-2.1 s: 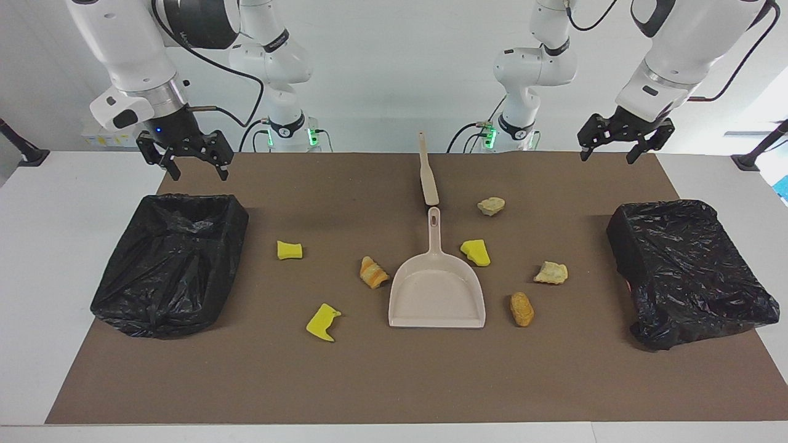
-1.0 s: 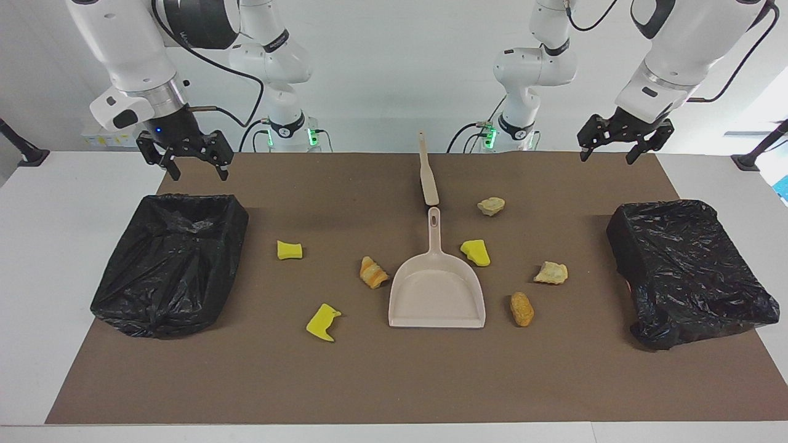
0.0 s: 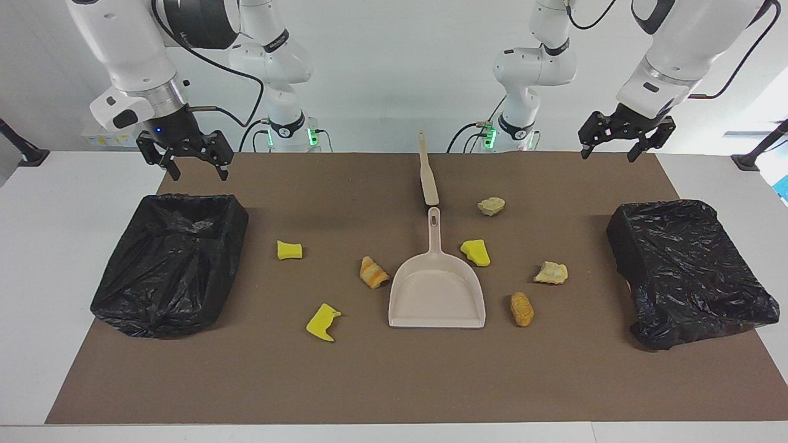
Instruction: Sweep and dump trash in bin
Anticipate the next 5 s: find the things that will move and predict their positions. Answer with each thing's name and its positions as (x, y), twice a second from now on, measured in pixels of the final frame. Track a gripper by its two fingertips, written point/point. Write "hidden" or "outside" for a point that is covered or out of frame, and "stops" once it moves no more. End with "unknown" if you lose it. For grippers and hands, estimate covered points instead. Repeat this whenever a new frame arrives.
robot's left gripper: (587, 156)/(630, 158) (575, 156)/(617, 159) (539, 155)/(578, 158) (509, 156)/(544, 160) (472, 153)/(505, 158) (433, 146)/(463, 149) (409, 147)/(437, 148) (403, 150)/(431, 150) (410, 152)/(425, 152) (416, 153)/(424, 153) (423, 158)/(431, 157)
robot's right gripper: (179, 178)/(223, 178) (186, 180)/(228, 181) (210, 194)/(251, 193) (277, 216)/(315, 214) (340, 223)/(377, 221) (391, 227)/(426, 227) (413, 235)/(444, 236) (426, 233)/(452, 232) (429, 237)/(440, 237) (424, 238)/(435, 237) (387, 239)/(398, 235)

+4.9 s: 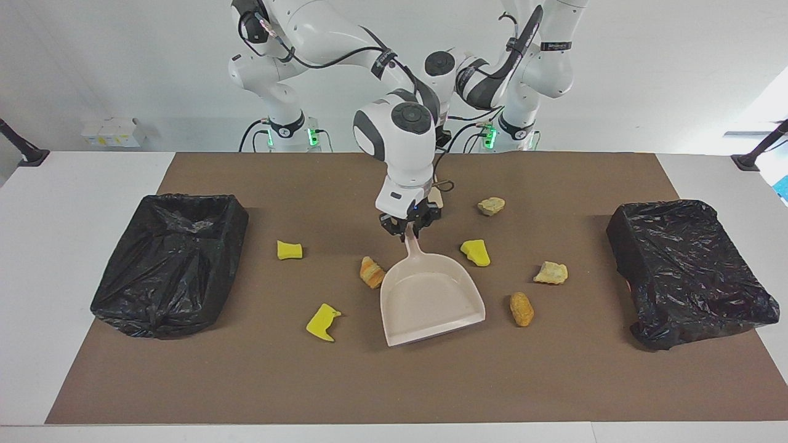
beige dustpan: (428, 290) (415, 271) (405, 243) (406, 236) stops
beige hand brush: (432, 178) (450, 192) (482, 207) (515, 225) (556, 247) (585, 271) (584, 282) (555, 283) (531, 273) (496, 251) (464, 232)
yellow sponge piece: (475, 252) (475, 252) (475, 252) (475, 252) (475, 252) (475, 252) (475, 252) (475, 252) (475, 252) (456, 242) (426, 230)
pale bread chunk: (552, 273) (552, 273) (552, 273) (552, 273) (552, 273) (552, 273) (552, 273) (533, 268) (513, 260) (479, 245) (445, 231)
orange-brown nugget: (522, 309) (522, 309) (522, 309) (522, 309) (522, 309) (522, 309) (522, 309) (519, 308) (502, 298) (463, 273) (435, 262)
robot's left gripper: (421, 156)/(429, 156) (436, 163)/(444, 162) (466, 175)/(475, 174) (506, 190)/(515, 189) (558, 214)/(568, 214) (579, 232)/(589, 232) (573, 244)/(584, 245) (553, 243)/(563, 245) (536, 232)/(545, 236) (505, 214)/(513, 220) (474, 201)/(482, 205)
robot's right gripper: (399, 240)/(410, 237) (371, 230)/(379, 223) (358, 218)/(362, 209) (360, 227)/(360, 218) stops

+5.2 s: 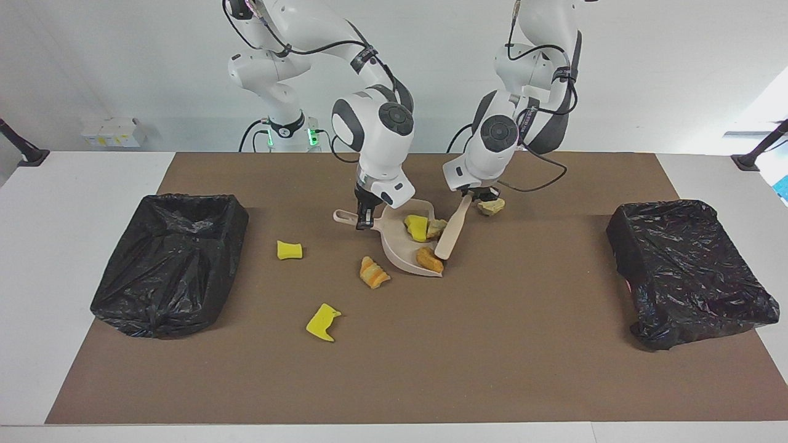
beige hand brush: (454, 226) (457, 227) (476, 220) (500, 212) (522, 200) (522, 177) (516, 183) (497, 198) (470, 207) (431, 210) (419, 210)
yellow sponge piece: (416, 226) (415, 224) (414, 221) (414, 221) (414, 221) (414, 221) (414, 221) (414, 221) (413, 222) (396, 230) (393, 230)
pale bread chunk: (435, 228) (434, 228) (440, 230) (440, 231) (440, 231) (440, 231) (440, 231) (439, 231) (437, 232) (415, 240) (406, 241)
tan bread piece: (491, 206) (491, 206) (491, 206) (491, 206) (491, 206) (491, 206) (490, 206) (479, 210) (452, 217) (413, 217) (401, 217)
robot's left gripper: (466, 197)/(474, 201) (462, 186)/(471, 188) (484, 177)/(493, 179) (502, 168)/(511, 168) (513, 148)/(522, 146) (499, 144)/(507, 142) (492, 154)/(500, 152) (474, 170)/(481, 168) (441, 184)/(448, 182) (411, 181)/(419, 181) (400, 179)/(408, 179)

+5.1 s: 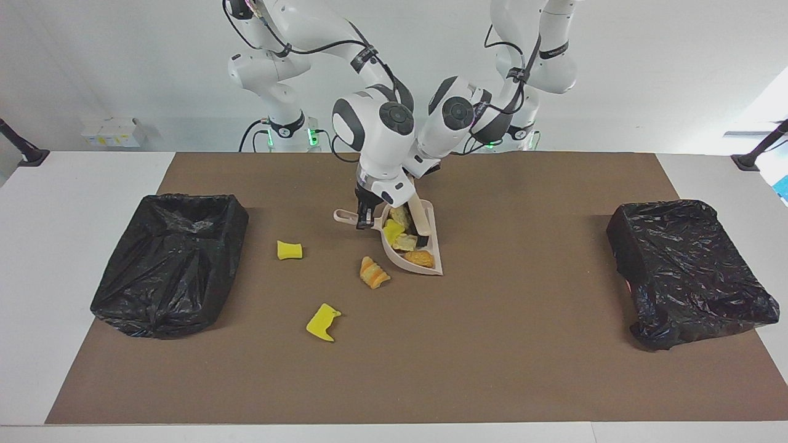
beige dustpan: (406, 235) (406, 235) (406, 235) (406, 235) (404, 235) (385, 238) (357, 241) (309, 243) (261, 245) (199, 242) (148, 230)
beige hand brush: (417, 210) (424, 211) (438, 212) (461, 212) (464, 207) (454, 192) (442, 176) stops
yellow sponge piece: (393, 230) (394, 230) (398, 230) (398, 230) (396, 231) (375, 235) (346, 239) (299, 239) (252, 238) (191, 233) (137, 221)
pale bread chunk: (405, 241) (409, 241) (419, 240) (422, 241) (421, 242) (403, 246) (375, 250) (326, 253) (275, 256) (208, 255) (156, 243)
orange-brown nugget: (419, 258) (419, 258) (419, 258) (419, 258) (417, 259) (396, 264) (366, 270) (312, 275) (258, 279) (188, 275) (134, 261)
tan bread piece: (400, 217) (402, 215) (408, 213) (408, 213) (407, 214) (390, 215) (365, 217) (324, 217) (282, 218) (224, 217) (171, 206)
robot's left gripper: (401, 178)/(409, 178) (417, 176)/(426, 176) (434, 178)/(443, 178) (447, 178)/(456, 177) (451, 169)/(459, 169) (434, 151)/(443, 150) (433, 148)/(441, 147) (430, 148)/(438, 148) (424, 149)/(443, 148) (422, 155)/(450, 155) (443, 186)/(472, 186)
robot's right gripper: (360, 228)/(360, 219) (360, 228)/(360, 219) (360, 228)/(360, 219) (360, 228)/(360, 219) (357, 230)/(357, 220) (342, 235)/(343, 225) (294, 239)/(296, 228) (239, 236)/(244, 225) (181, 227)/(189, 216) (112, 214)/(122, 204) (71, 199)/(80, 189)

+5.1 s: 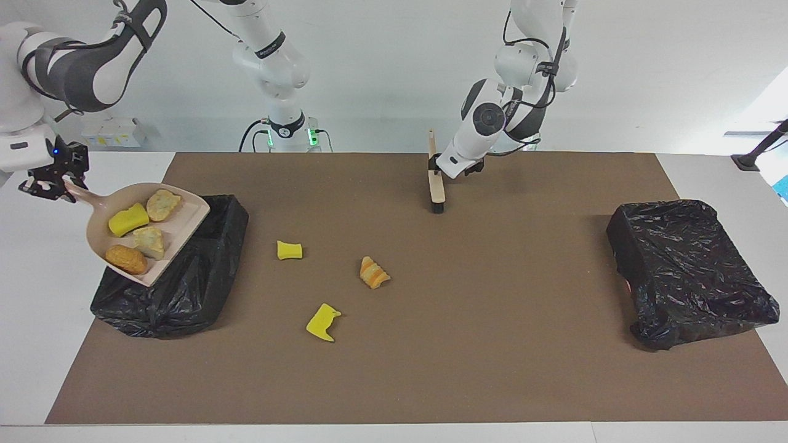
beige dustpan: (140, 228) (138, 222) (131, 215) (126, 202) (122, 204) (132, 202) (169, 216) (214, 232) (260, 243) (303, 253) (346, 262)
yellow sponge piece: (128, 219) (141, 218) (156, 220) (156, 208) (164, 210) (175, 222) hidden (182, 223) stops
pale bread chunk: (148, 241) (167, 243) (180, 253) (172, 255) (172, 255) (172, 255) hidden (172, 255) stops
orange-brown nugget: (126, 258) (143, 260) (167, 274) (155, 276) stops
tan bread piece: (162, 204) (182, 212) (207, 231) (203, 228) (203, 228) (203, 228) hidden hidden (203, 228) stops
robot's left gripper: (445, 189)/(475, 190) (472, 207)/(503, 208) (514, 210)/(549, 211) (553, 184)/(594, 186) (567, 163)/(610, 165) (571, 162)/(614, 163) (578, 166)/(622, 167) (579, 167)/(622, 168) (579, 167)/(622, 168) (585, 167)/(628, 167) (586, 167)/(629, 167)
robot's right gripper: (70, 198)/(79, 187) (74, 185)/(85, 176) (66, 168)/(78, 160) (60, 159)/(70, 149) (63, 168)/(71, 158) (63, 164)/(70, 154) (101, 179)/(110, 170) (159, 190)/(170, 182) (217, 194)/(230, 188) (280, 195)/(293, 191) (333, 209)/(346, 207)

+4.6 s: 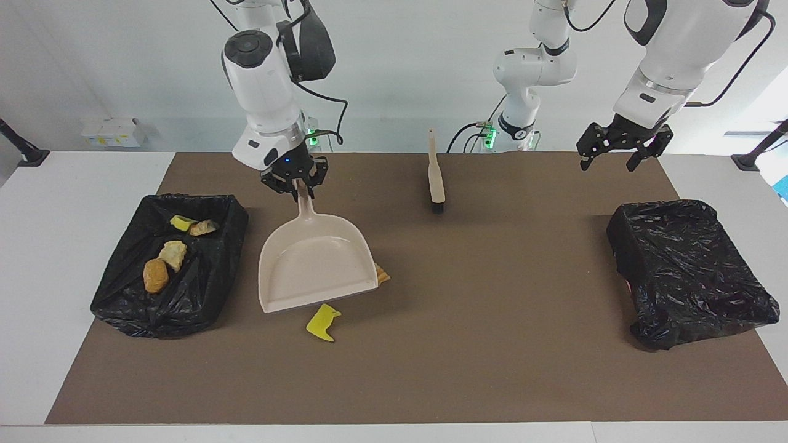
beige dustpan: (315, 256) (358, 264) (408, 281) (447, 293) (459, 295) stops
robot's left gripper: (586, 167)/(629, 167) (585, 167)/(629, 167) (584, 168)/(627, 168) (581, 168)/(624, 169) (579, 170)/(622, 170) (578, 172)/(620, 173) (556, 188)/(596, 188) (521, 207)/(560, 208) (476, 236)/(511, 236) (448, 242)/(482, 240) (440, 242)/(473, 241)
robot's right gripper: (296, 199)/(309, 196) (348, 210)/(360, 209) (402, 224)/(415, 223) (442, 242)/(454, 242) (443, 246)/(459, 245) (436, 230)/(471, 228) (427, 213)/(462, 211) (428, 177)/(461, 178) (424, 164)/(454, 164) (422, 158)/(451, 159) (421, 150)/(448, 152)

